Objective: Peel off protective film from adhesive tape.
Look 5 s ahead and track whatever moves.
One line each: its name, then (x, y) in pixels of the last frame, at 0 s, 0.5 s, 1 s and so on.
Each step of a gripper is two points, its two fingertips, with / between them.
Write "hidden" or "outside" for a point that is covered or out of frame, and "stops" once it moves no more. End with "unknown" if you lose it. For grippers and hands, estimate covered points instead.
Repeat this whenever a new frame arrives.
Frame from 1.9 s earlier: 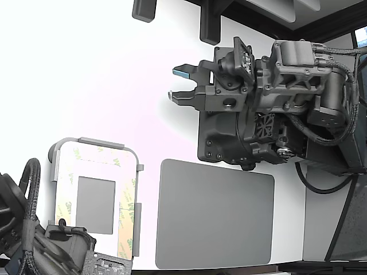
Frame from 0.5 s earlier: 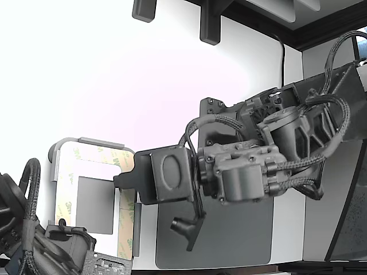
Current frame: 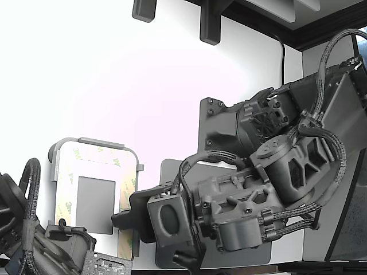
right gripper: (112, 220)/(117, 221) (108, 231)/(113, 231) (105, 237)/(110, 237) (104, 243)/(107, 243) (104, 245)/(107, 245) (104, 246)/(107, 247) stops

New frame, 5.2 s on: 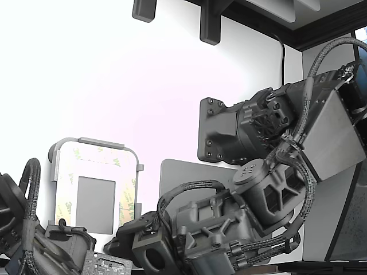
right gripper: (104, 249)/(107, 249) (104, 249)/(108, 249) (104, 249)/(108, 249) (106, 249)/(109, 250) (105, 249)/(108, 249) (104, 247)/(107, 248) (106, 248)/(109, 249) (107, 248)/(111, 249) (110, 249)/(112, 250) stops

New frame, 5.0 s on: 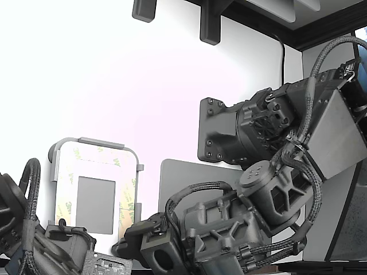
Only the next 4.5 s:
right gripper: (112, 250)/(114, 250) (112, 249)/(114, 250) (113, 249)/(114, 250) (112, 247)/(114, 248) (111, 245)/(113, 246) (108, 242)/(111, 243) (111, 233)/(114, 236) (137, 211)/(141, 205) (178, 116)/(177, 144) (175, 82)/(173, 109)

